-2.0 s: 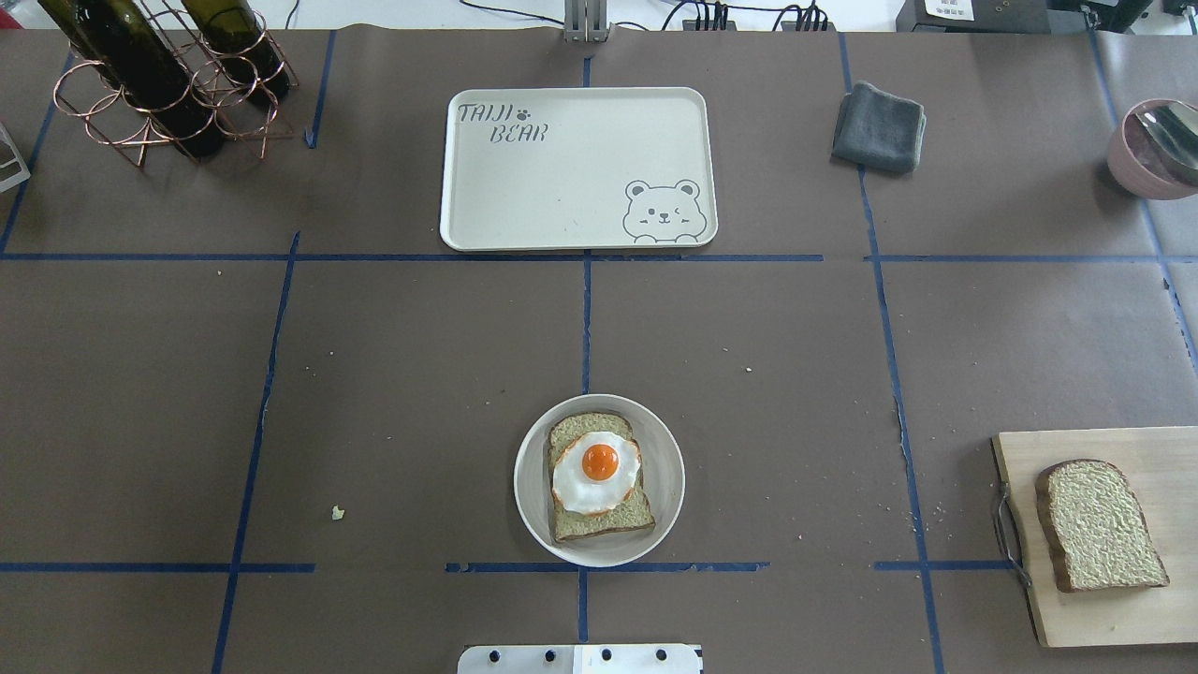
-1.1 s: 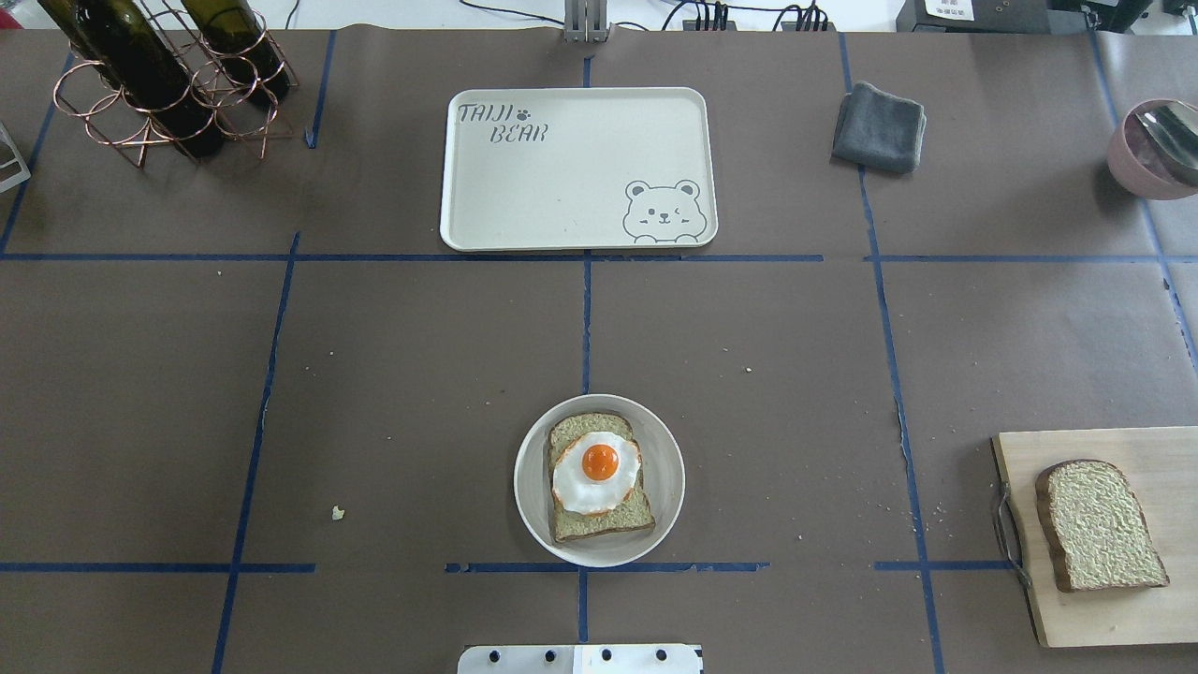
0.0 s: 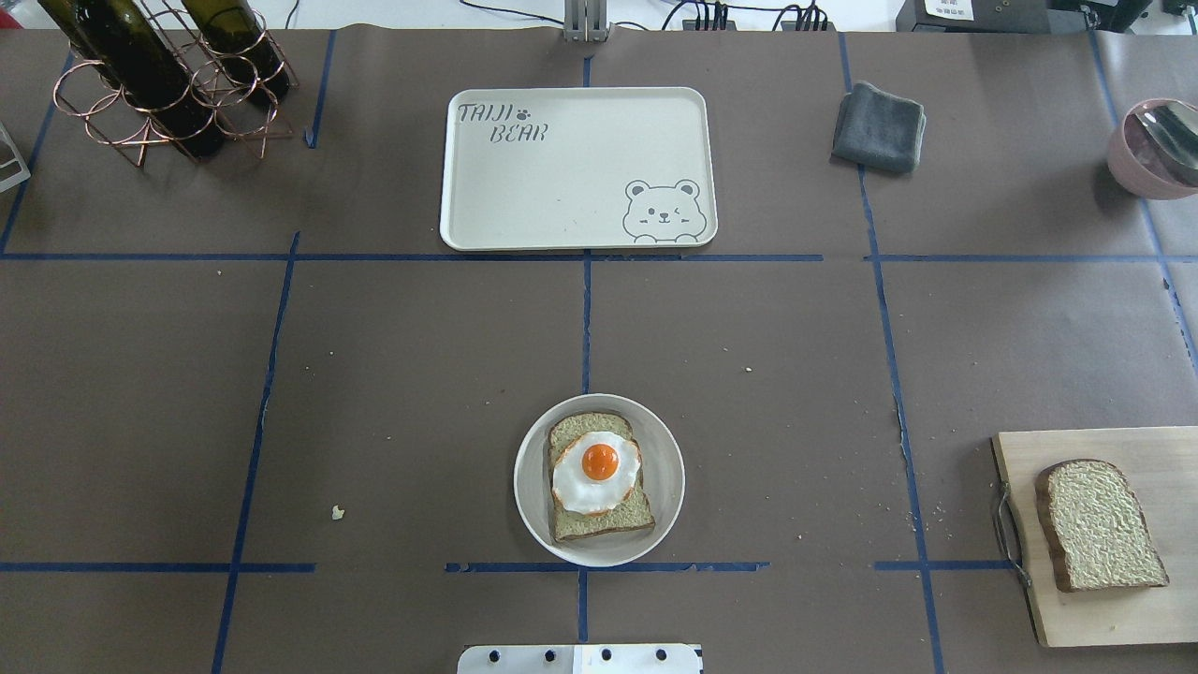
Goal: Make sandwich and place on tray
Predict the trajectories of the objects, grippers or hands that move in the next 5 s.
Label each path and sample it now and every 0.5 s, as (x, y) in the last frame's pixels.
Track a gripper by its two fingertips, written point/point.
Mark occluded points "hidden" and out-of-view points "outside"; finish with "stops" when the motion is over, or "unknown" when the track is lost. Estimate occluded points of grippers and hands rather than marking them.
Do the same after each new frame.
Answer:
plain bread slice: (1101, 526) (1101, 526) (1101, 526) (1101, 526) (1101, 526) (1101, 526) (1101, 526) (1087, 519) (1019, 501) (861, 465) (703, 429)
robot's right gripper: outside (1176, 372)/outside (1129, 428)/(1182, 417) (1098, 464)/(1137, 453) (1105, 485)/(1137, 475) (1106, 495)/(1135, 485) (1114, 491)/(1119, 490) (1109, 488)/(1112, 487) (1094, 470)/(1096, 470) (972, 402)/(973, 402) (751, 379)/(753, 379)

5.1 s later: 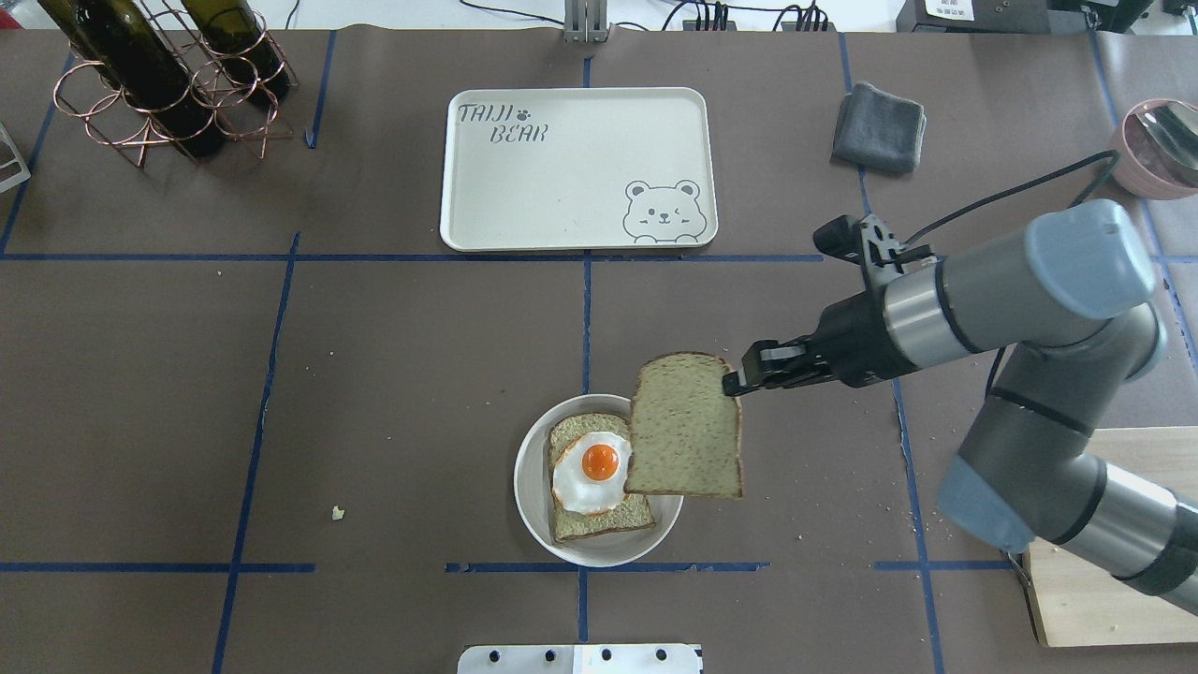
plain bread slice: (685, 425) (657, 442) (629, 459) (601, 475) stops
robot's left gripper: outside outside outside outside outside outside outside outside outside (196, 222)/(251, 240) (383, 355)/(448, 349)
robot's right gripper: (730, 387)/(732, 387) (638, 434)/(639, 434) (634, 442)/(636, 441) (632, 440)/(634, 440) (620, 438)/(645, 435) (646, 378)/(706, 376) (771, 285)/(833, 278) (960, 250)/(1021, 231) (1191, 254)/outside outside outside

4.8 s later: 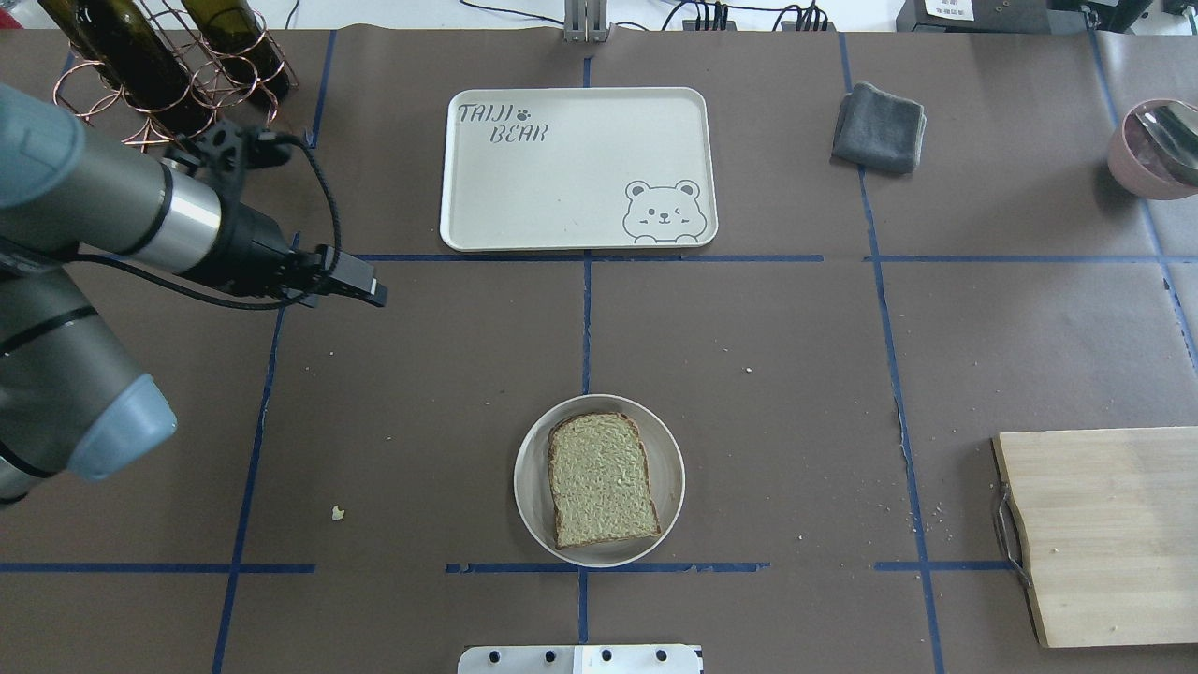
plain bread slice: (601, 479) (601, 479) (601, 479) (601, 479) (601, 479) (601, 482) (597, 454) (592, 359) (588, 239) (584, 120) (580, 110)
round white plate: (599, 479) (599, 479) (599, 479) (599, 479) (599, 479) (599, 482) (594, 455) (589, 362) (585, 246) (580, 130) (577, 119)
robot's left gripper: (321, 300)/(384, 300) (420, 408)/(485, 403) (464, 464)/(504, 461) (495, 489)/(526, 484) (512, 495)/(535, 492) (522, 494)/(526, 493) (521, 479)/(524, 479) (484, 365)/(488, 364) (481, 223)/(484, 222) (499, 152)/(501, 150) (500, 138)/(503, 137)

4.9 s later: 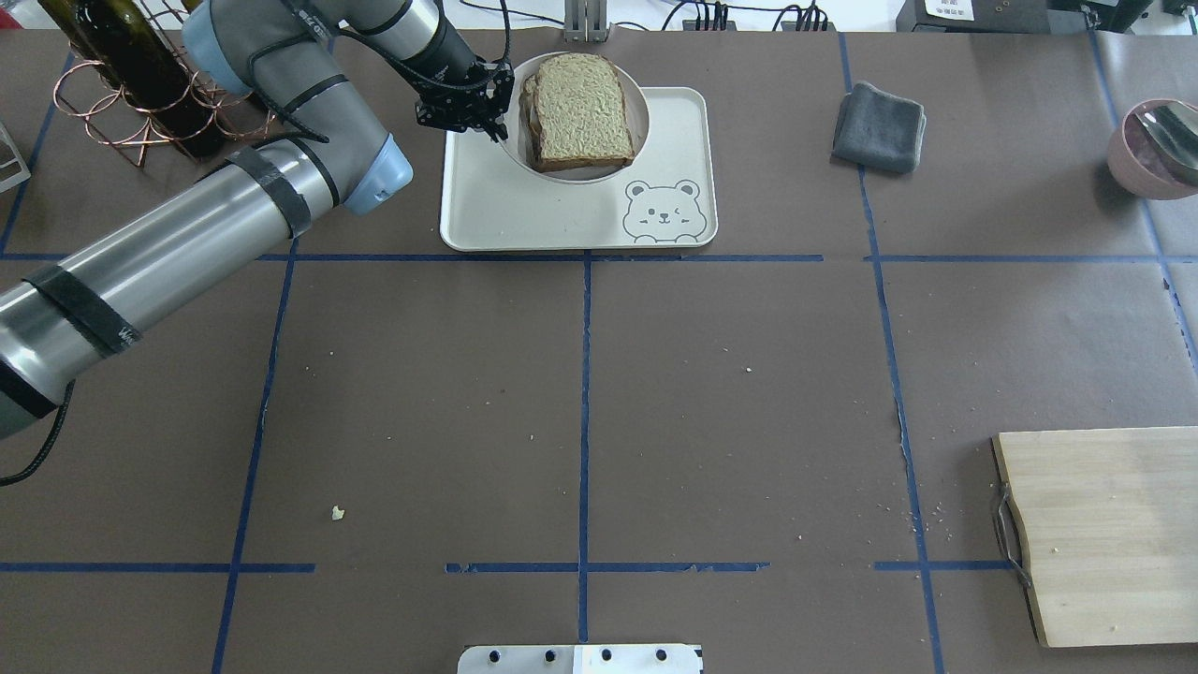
plain bread slice: (580, 109) (580, 115) (585, 126) (590, 136) stops
round white plate: (577, 118) (577, 121) (579, 131) (582, 141) stops
bread slice with fried egg: (575, 120) (576, 123) (581, 133) (587, 142) stops
robot's left gripper: (500, 139)/(503, 137) (504, 139)/(507, 138) (515, 164)/(528, 160) (493, 157)/(539, 142) (419, 115)/(483, 106) (194, 98)/(263, 109) outside/(6, 141) outside outside outside outside

